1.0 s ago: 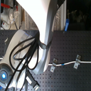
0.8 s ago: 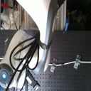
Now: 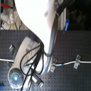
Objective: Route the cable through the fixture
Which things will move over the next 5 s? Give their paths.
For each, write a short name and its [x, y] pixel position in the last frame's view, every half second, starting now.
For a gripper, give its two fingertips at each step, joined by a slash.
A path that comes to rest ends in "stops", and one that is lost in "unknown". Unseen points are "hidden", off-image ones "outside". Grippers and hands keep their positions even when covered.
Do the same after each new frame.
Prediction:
robot gripper: [32, 63]/[32, 64] [30, 62]/[29, 64] [27, 61]/[26, 62] [24, 59]/[23, 61] [25, 59]/[24, 61] [26, 59]/[25, 61] [27, 59]/[26, 61] [24, 60]/[23, 61] [23, 60]/[22, 62] [20, 58]/[19, 60] [18, 58]/[17, 60]

